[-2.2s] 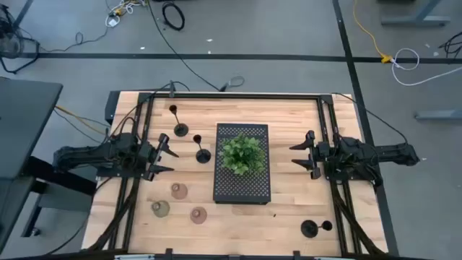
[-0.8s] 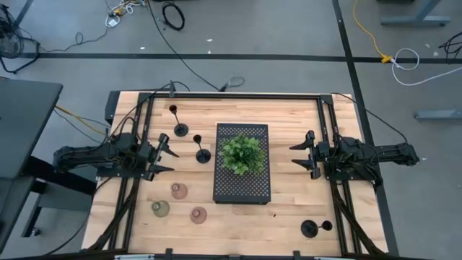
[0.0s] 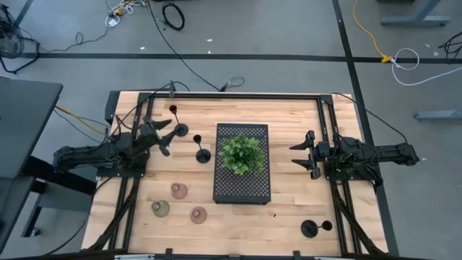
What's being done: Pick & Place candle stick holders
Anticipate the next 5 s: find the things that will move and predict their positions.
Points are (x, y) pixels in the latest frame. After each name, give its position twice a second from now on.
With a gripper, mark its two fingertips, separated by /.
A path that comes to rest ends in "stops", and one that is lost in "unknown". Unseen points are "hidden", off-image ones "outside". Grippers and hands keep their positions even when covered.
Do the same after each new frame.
black candlestick holder: (178, 122) (178, 122) (178, 122) (178, 122) (178, 122) (179, 122) (179, 122) (179, 119) (176, 118) (172, 125) (175, 156)
robot's left gripper: (173, 121)/(178, 130) (166, 116)/(174, 122) (168, 115)/(176, 120) (170, 113)/(177, 119) (171, 112)/(179, 118) (178, 115)/(180, 117) (178, 116)/(179, 116) (183, 113)/(183, 113) (179, 102)/(179, 102) (174, 119)/(174, 119) (177, 152)/(177, 152)

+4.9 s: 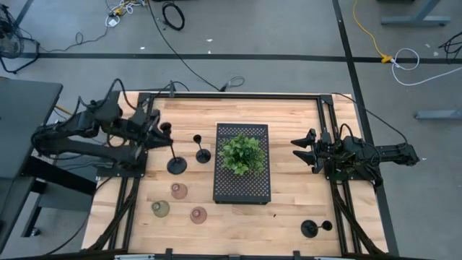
black candlestick holder: (173, 149) (184, 180) (201, 196) (216, 192) (222, 185) stops
robot's left gripper: (175, 145)/(175, 145) (187, 180)/(187, 180) (203, 196)/(203, 196) (219, 189)/(219, 189) (224, 183)/(224, 183) (226, 181)/(226, 181) (226, 184)/(226, 185) stops
robot's right gripper: (292, 151)/(291, 142) (292, 151)/(291, 142) (292, 151)/(291, 142) (292, 151)/(291, 142) (298, 162)/(292, 152) (275, 182)/(271, 172) (248, 193)/(246, 183) (229, 194)/(229, 184) (225, 188)/(226, 178) (222, 188)/(222, 180) (220, 186)/(220, 186)

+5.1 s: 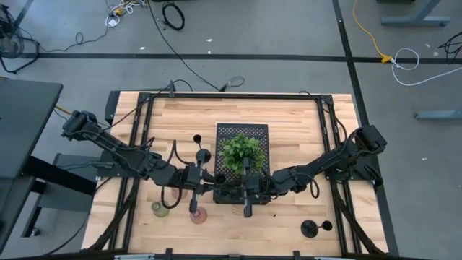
black candlestick holder: (224, 188) (222, 188) (232, 190) (247, 187) (263, 180) (261, 181) (259, 182) (254, 183) (245, 185) (242, 186) (241, 186)
robot's left gripper: (225, 186)/(225, 186) (226, 185)/(225, 187) (222, 180)/(220, 194) (213, 172)/(213, 187) stops
robot's right gripper: (220, 187)/(220, 186) (226, 187)/(226, 187) (232, 188)/(232, 188) (249, 183)/(249, 183) (263, 175)/(263, 175) (258, 178)/(258, 178) (256, 179)/(256, 179) (250, 179)/(250, 179) (243, 186)/(243, 186) (240, 184)/(240, 184) (238, 183)/(238, 183)

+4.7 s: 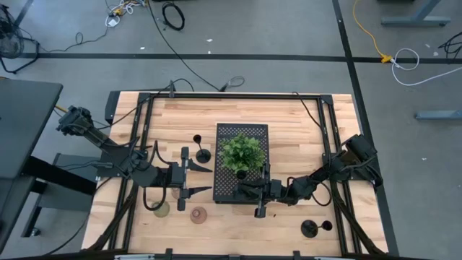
robot's right gripper: (239, 184)/(239, 184) (238, 185)/(238, 183) (241, 187)/(242, 182) (246, 189)/(248, 180) (275, 181)/(281, 174) (297, 200)/(300, 191) (321, 217)/(321, 208) (337, 215)/(334, 207) (336, 214)/(332, 206) (331, 211)/(326, 203) (328, 217)/(323, 209)

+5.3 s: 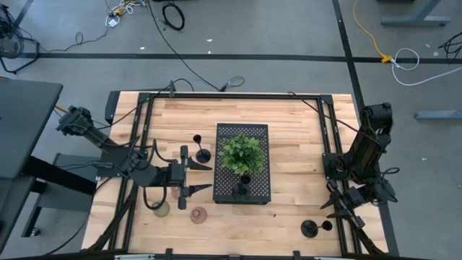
black candlestick holder: (316, 227) (316, 227) (316, 227) (316, 227) (316, 227) (313, 225) (309, 220) (307, 213) (305, 207) (284, 191) (270, 184)
robot's right gripper: (326, 218)/(321, 210) (332, 225)/(324, 216) (329, 227)/(320, 218) (324, 228)/(315, 219) (321, 230)/(313, 220) (316, 225)/(314, 223) (310, 217)/(310, 217) (310, 209)/(310, 209) (309, 205)/(309, 205) (285, 183)/(285, 183) (264, 182)/(264, 182)

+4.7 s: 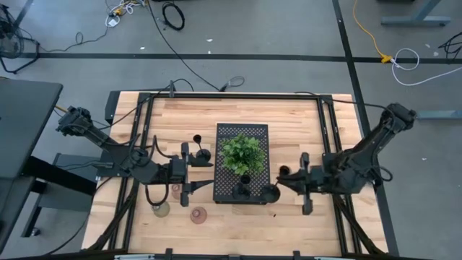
black candlestick holder: (276, 184) (266, 185) (262, 186) stops
robot's right gripper: (277, 180)/(277, 180) (260, 182)/(260, 182) (262, 181)/(262, 181) (261, 184)/(261, 184) (264, 180)/(264, 180) (264, 184)/(264, 184) (264, 185)/(264, 185) (263, 185)/(264, 183) (261, 185)/(261, 182) (261, 187)/(262, 180) (260, 189)/(262, 178)

